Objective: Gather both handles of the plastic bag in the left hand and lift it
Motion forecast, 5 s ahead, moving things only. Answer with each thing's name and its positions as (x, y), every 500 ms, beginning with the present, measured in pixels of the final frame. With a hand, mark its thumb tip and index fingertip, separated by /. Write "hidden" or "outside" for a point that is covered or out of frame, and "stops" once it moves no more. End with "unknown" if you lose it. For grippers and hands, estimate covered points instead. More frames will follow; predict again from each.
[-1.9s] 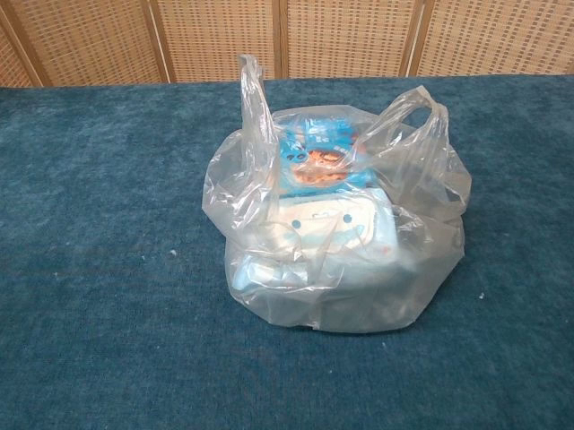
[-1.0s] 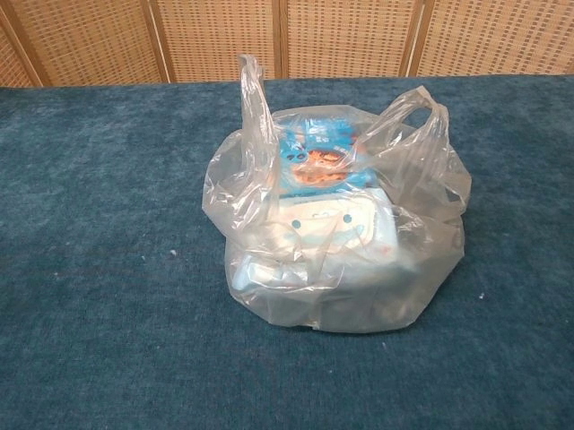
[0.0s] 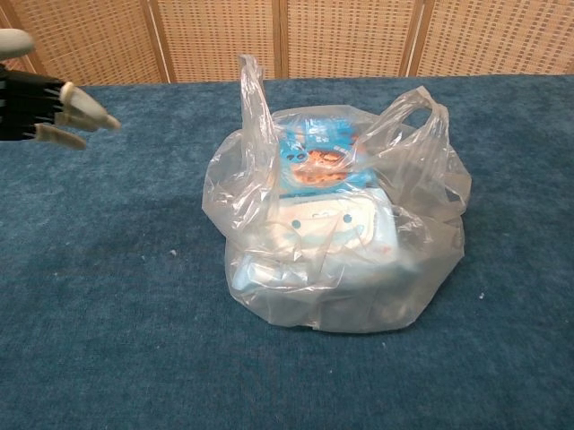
translucent plastic bag: (335, 215) (335, 215) (335, 215) (337, 213) (335, 207) (337, 211) (339, 213) (340, 213) (342, 210) (342, 201) (330, 182)
left robot hand: (33, 41)/(106, 116) (129, 30)/(185, 106) (217, 20)/(262, 97) (267, 0)/(314, 77) (211, 0)/(292, 41) (231, 0)/(303, 60) (278, 2)/(329, 84) (294, 13)/(329, 97) (299, 3)/(360, 56) (272, 0)/(355, 9) (200, 0)/(289, 0)

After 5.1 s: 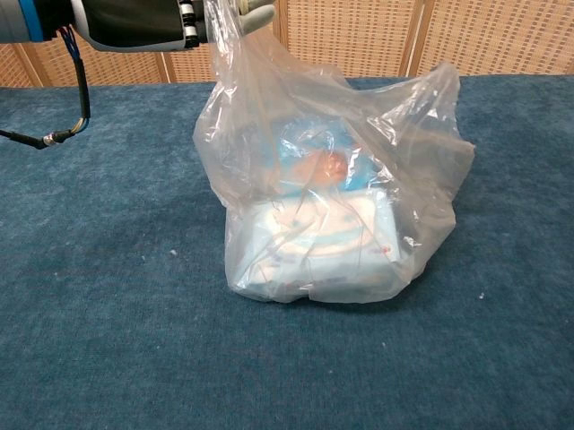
translucent plastic bag: (327, 177) (325, 181) (324, 188) (325, 192) (327, 194) (327, 194) (327, 194) (329, 191) (338, 179) (354, 160) (356, 148)
left robot hand: (184, 0)/(274, 0) (184, 0)/(269, 0) (184, 0)/(271, 0) (193, 0)/(282, 0) (201, 0)/(289, 0) (208, 0)/(297, 0) (218, 0)/(306, 0) (221, 0)/(310, 0) (212, 0)/(301, 0) (206, 0)/(294, 0) (205, 0)/(292, 0)
right robot hand: outside outside (561, 107)/(552, 34) (511, 116)/(501, 50) (480, 113)/(471, 49) (452, 112)/(443, 47) (409, 109)/(400, 40) (391, 86)/(384, 21) (405, 40)/(408, 0) outside outside

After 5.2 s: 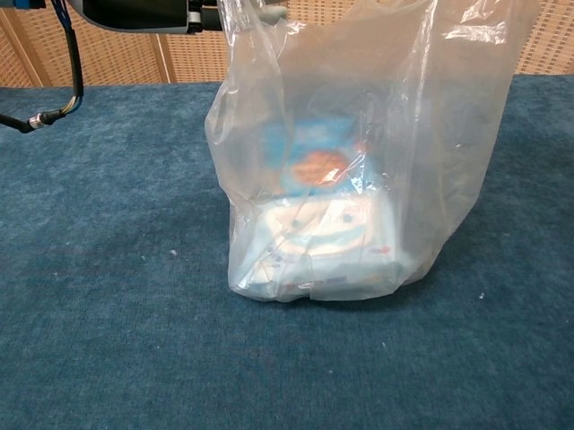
translucent plastic bag: (357, 143) (356, 139) (360, 144) (365, 146) (366, 150) (369, 150) (370, 148) (369, 147) (368, 144) (367, 141) (364, 137)
left robot hand: (205, 0)/(291, 0) (230, 0)/(317, 0) (251, 0)/(339, 0) (289, 0)/(378, 0) (325, 0)/(415, 0) (347, 0)/(437, 0) (361, 0)/(451, 0) (365, 0)/(455, 0) (359, 0)/(449, 0) outside outside

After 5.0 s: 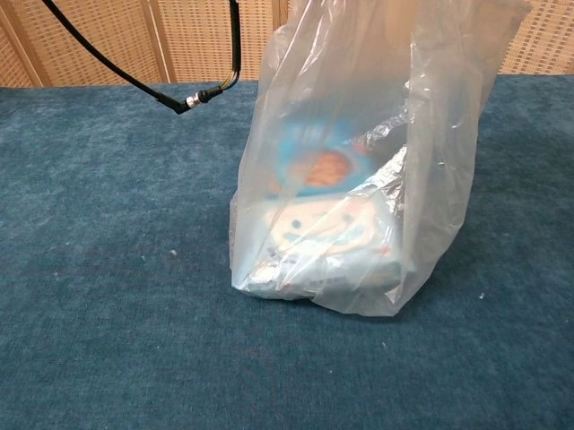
translucent plastic bag: (364, 137) (359, 133) (351, 126) (344, 124) (337, 125) (335, 127) (337, 128) (334, 126) (328, 122) (329, 112) (333, 84)
pale blue wet wipes pack: (323, 244) (323, 244) (323, 244) (323, 244) (323, 244) (323, 244) (323, 244) (323, 244) (323, 244) (325, 232) (334, 190)
blue cookie packet: (320, 159) (320, 159) (319, 160) (317, 160) (316, 160) (316, 160) (316, 160) (316, 160) (314, 161) (309, 154) (310, 116)

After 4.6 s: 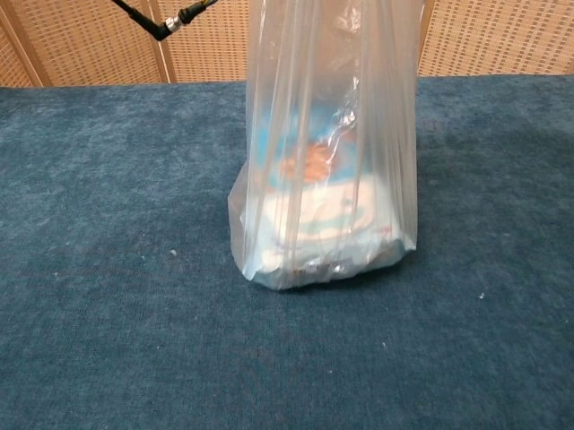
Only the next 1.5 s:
translucent plastic bag: (329, 109) (334, 77) (350, 64) (360, 48)
pale blue wet wipes pack: (326, 229) (336, 181) (344, 163) (353, 138)
blue cookie packet: (308, 152) (310, 107) (321, 87) (333, 61)

